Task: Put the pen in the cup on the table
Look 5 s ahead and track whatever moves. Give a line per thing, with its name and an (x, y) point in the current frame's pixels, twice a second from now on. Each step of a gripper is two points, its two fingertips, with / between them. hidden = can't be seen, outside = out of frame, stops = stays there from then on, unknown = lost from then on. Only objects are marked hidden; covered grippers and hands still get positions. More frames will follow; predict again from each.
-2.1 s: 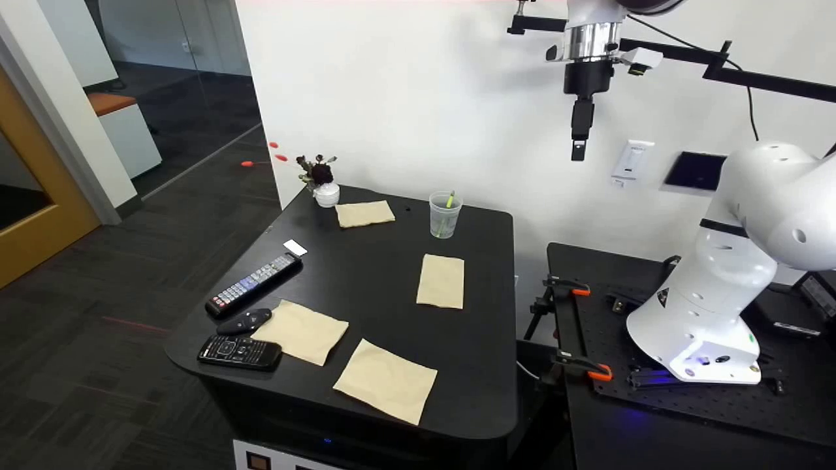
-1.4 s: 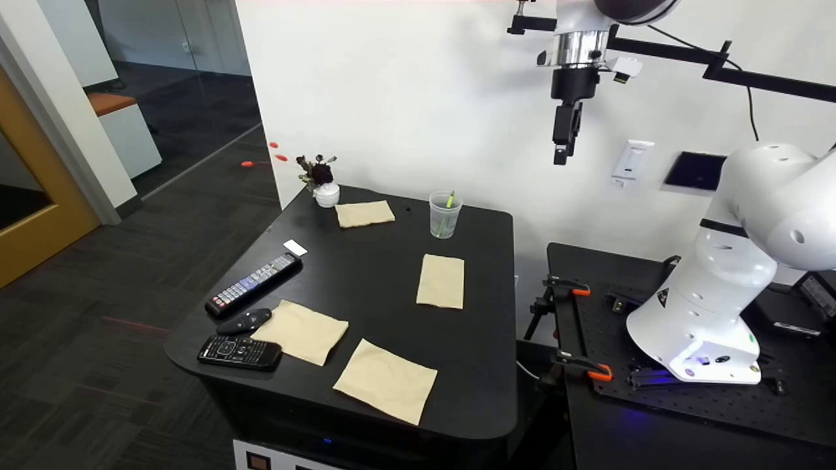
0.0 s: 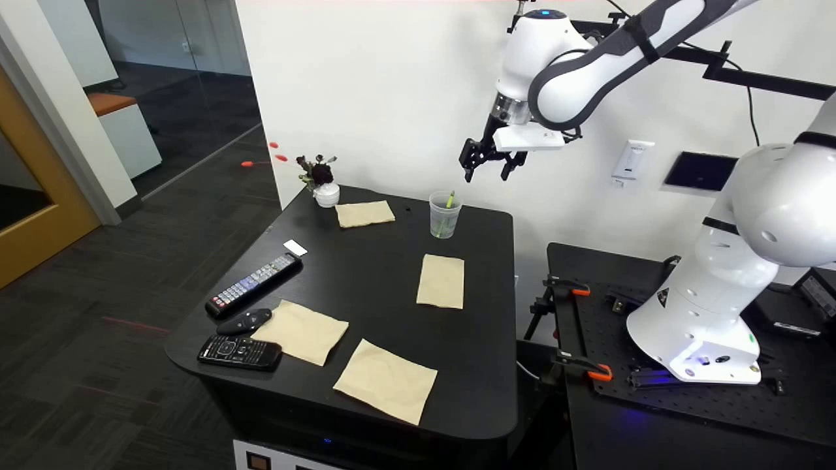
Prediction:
gripper: (501, 177)/(469, 179) (496, 181)/(463, 180) (490, 179)/(457, 176) (482, 180)/(449, 171) (474, 176)/(444, 161) (469, 198)/(439, 185) (465, 200)/(436, 187) (457, 198)/(435, 188) (454, 195)/(435, 188) (452, 200)/(437, 195) (450, 204)/(436, 200)

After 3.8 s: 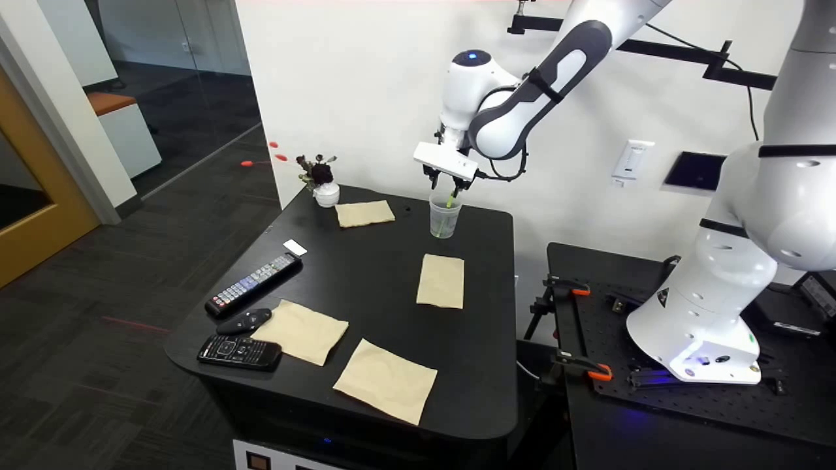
green and yellow pen: (447, 213) (447, 213) (447, 213) (447, 213) (445, 213) (444, 213) (444, 214) (443, 209) (437, 180) (425, 166) (414, 194)
gripper: (455, 194)/(435, 187) (453, 198)/(436, 193) (451, 202)/(436, 198) (449, 206)/(436, 202) (451, 207)/(439, 204) (454, 207)/(442, 204) (452, 206)/(447, 205) (447, 201)/(444, 200) (442, 173)/(438, 172) (434, 145)/(430, 144) (410, 181)/(405, 179)

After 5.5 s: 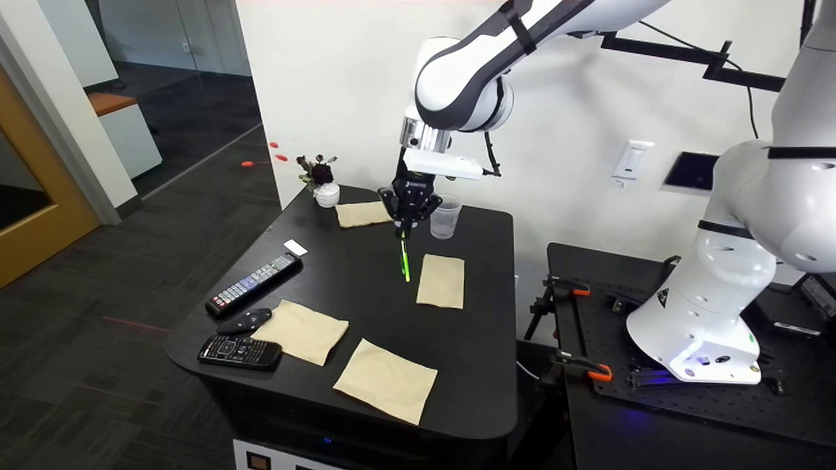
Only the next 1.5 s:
green and yellow pen: (405, 253) (414, 281) (423, 309) (428, 328)
gripper: (405, 236)/(400, 235) (411, 282)/(407, 283) (421, 306)/(417, 308) (426, 299)/(415, 310)

